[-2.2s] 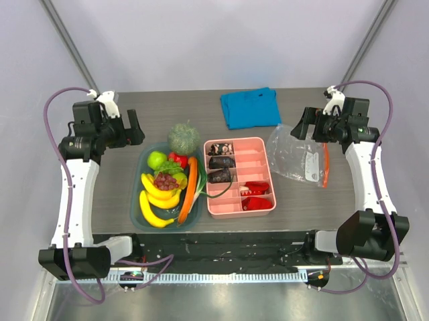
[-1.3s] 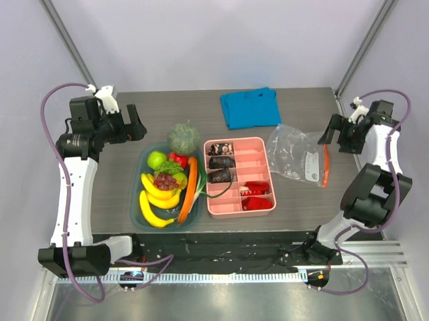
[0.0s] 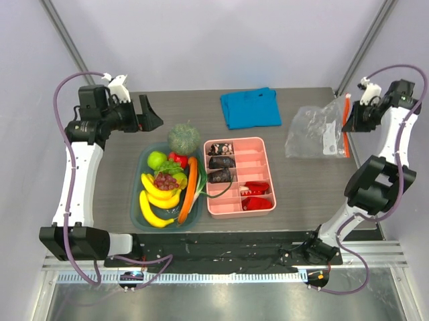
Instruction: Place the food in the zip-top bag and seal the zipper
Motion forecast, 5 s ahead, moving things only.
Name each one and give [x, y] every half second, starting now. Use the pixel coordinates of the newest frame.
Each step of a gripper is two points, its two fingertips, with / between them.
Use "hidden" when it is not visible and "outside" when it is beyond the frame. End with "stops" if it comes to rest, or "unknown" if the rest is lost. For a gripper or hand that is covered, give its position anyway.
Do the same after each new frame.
clear zip-top bag with orange zipper: [320, 131] [302, 117] [264, 129] [258, 127] [257, 128] [257, 128] [257, 129] [259, 130] [259, 133] stops
robot's left gripper: [143, 122]/[163, 121] [170, 120]/[189, 119] [203, 132]/[219, 128] [230, 132]/[244, 128] [242, 131]/[253, 129] [242, 132]/[248, 131] [243, 133]/[251, 131] [243, 134]/[250, 132] [243, 135]/[249, 133] [246, 138]/[247, 137] [248, 140]/[248, 140]
robot's right gripper: [342, 130]/[342, 130] [302, 120]/[302, 120] [267, 143]/[267, 143] [255, 141]/[255, 141] [252, 142]/[252, 142] [253, 141]/[253, 141] [254, 143]/[254, 143] [254, 142]/[254, 142] [253, 146]/[253, 146] [249, 148]/[250, 148] [252, 141]/[263, 133]

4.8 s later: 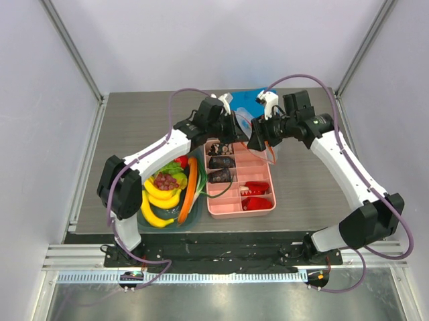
clear zip-top bag with orange zipper: [258, 135] [259, 137] [259, 139] [259, 139] [258, 136] [268, 143] [273, 154] [276, 163] [276, 164] [278, 167] [280, 168]
robot's left gripper: [247, 139]/[247, 139] [249, 139]/[249, 139] [250, 139]/[250, 139] [250, 140]/[250, 140] [249, 140]/[249, 140] [246, 136]/[248, 136] [236, 148]/[251, 153] [188, 117]/[206, 121] [167, 104]/[188, 101] [171, 134]/[191, 126] [180, 147]/[195, 139]
robot's right gripper: [248, 146]/[259, 139] [254, 141]/[265, 132] [249, 144]/[263, 131] [246, 144]/[256, 133] [260, 132]/[260, 132] [284, 141]/[284, 141] [278, 162]/[278, 162] [277, 159]/[277, 159] [276, 159]/[276, 159] [275, 162]/[275, 162] [275, 163]/[275, 163]

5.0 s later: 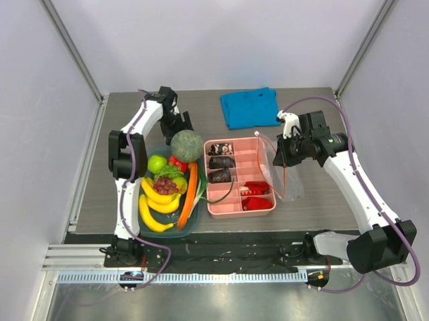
clear zip-top bag with orange zipper: [280, 169] [279, 168] [279, 167] [271, 149] [269, 143] [271, 149] [276, 166] [280, 175] [285, 182] [286, 176] [279, 169]
green netted melon with stem: [187, 146] [182, 140] [176, 135] [192, 114] [213, 99] [239, 97] [269, 106] [265, 132] [254, 161] [242, 167] [234, 148]
robot's left gripper: [180, 147]/[195, 139] [187, 131]/[187, 131] [188, 110]/[188, 110] [215, 78]/[216, 78] [219, 51]/[219, 51] [266, 57]/[266, 58] [290, 64]/[290, 64] [287, 90]/[288, 90] [267, 134]/[268, 134] [263, 146]/[264, 146] [257, 135]/[257, 135]
robot's right gripper: [275, 163]/[275, 163] [274, 163]/[274, 163] [274, 161]/[274, 161] [270, 147]/[270, 147] [268, 136]/[268, 136] [297, 136]/[297, 136] [276, 159]/[276, 159] [263, 165]/[263, 165] [267, 171]/[267, 171] [270, 161]/[270, 161] [270, 165]/[270, 165]

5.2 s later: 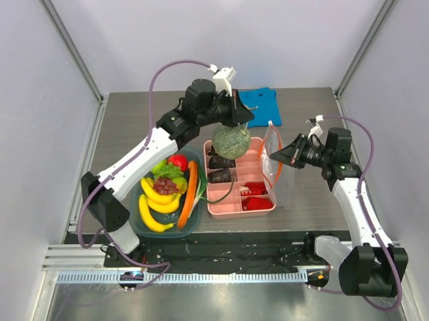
clear zip-top bag with orange zipper: [277, 167] [278, 149] [280, 148] [287, 150] [296, 152] [292, 150] [282, 148] [286, 139] [292, 145] [292, 153] [288, 157]
green netted melon with stem: [231, 140] [238, 148] [249, 159] [242, 164] [233, 167] [234, 166] [242, 159] [219, 156] [179, 181] [162, 206] [166, 212]
robot's left gripper: [253, 117]/[254, 117] [260, 130]/[260, 130] [275, 137]/[276, 138] [269, 154]/[270, 154] [253, 154]/[254, 154] [249, 147]/[249, 147] [254, 127]/[254, 128] [245, 126]/[245, 126] [193, 163]/[194, 163] [181, 184]/[184, 185] [179, 173]/[196, 183]
robot's right gripper: [271, 156]/[271, 156] [280, 139]/[280, 139] [274, 146]/[274, 146] [273, 148]/[273, 148] [272, 141]/[272, 141] [273, 138]/[273, 138] [272, 141]/[272, 141] [285, 135]/[285, 135] [293, 147]/[293, 147] [292, 153]/[292, 153] [288, 156]/[288, 156]

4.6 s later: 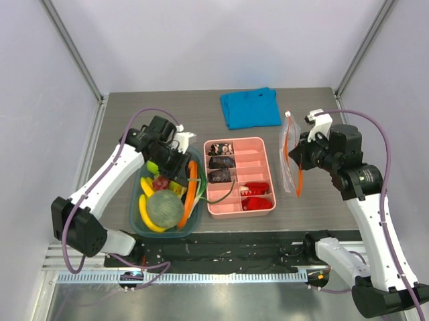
clear zip-top bag with orange zipper: [291, 154] [287, 158] [283, 161] [275, 167] [269, 170] [269, 171] [269, 174] [274, 171] [278, 169] stops
robot's left gripper: [182, 183]/[187, 185] [185, 159]/[203, 170] [254, 151]/[275, 157] [264, 149]/[264, 149] [245, 151]/[245, 151] [250, 157]/[250, 157] [243, 158]/[243, 158] [228, 152]/[245, 159] [176, 173]/[185, 191] [165, 181]/[178, 198] [170, 193]/[178, 201]
robot's right gripper: [291, 153]/[291, 153] [288, 156]/[288, 156] [281, 158]/[281, 158] [280, 161]/[280, 161] [290, 167]/[294, 166] [285, 166]/[288, 165] [293, 167]/[293, 167] [288, 166]/[288, 166] [286, 164]/[286, 164] stops

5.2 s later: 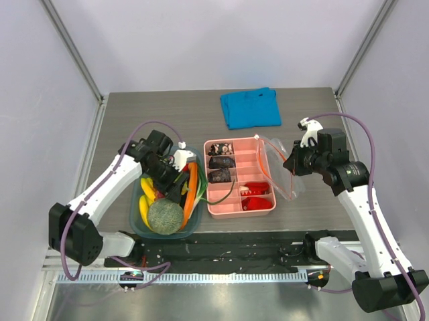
clear zip-top bag with orange zipper: [280, 168] [280, 168] [280, 168] [284, 169] [288, 171] [292, 172] [296, 174] [300, 175] [304, 176] [311, 170] [317, 149]
green netted melon with stem: [165, 217] [166, 216] [166, 216] [187, 203] [209, 190] [231, 177] [252, 163] [274, 150] [293, 138] [288, 136] [281, 150]
robot's left gripper: [172, 194]/[180, 201] [178, 198]/[179, 199] [178, 193]/[182, 196] [181, 192]/[189, 198] [185, 196]/[189, 199] [184, 203]/[185, 204] [200, 173]/[200, 173] [258, 127]/[258, 127] [292, 114]/[292, 114] [283, 112]/[283, 112] [298, 133]/[298, 133]
robot's right gripper: [286, 164]/[286, 164] [285, 164]/[285, 164] [285, 164]/[285, 164] [285, 164]/[285, 164] [285, 164]/[285, 164] [285, 165]/[285, 165] [283, 165]/[283, 165] [288, 164]/[288, 164] [289, 173]/[289, 173] [295, 157]/[295, 157] [306, 140]/[306, 140]

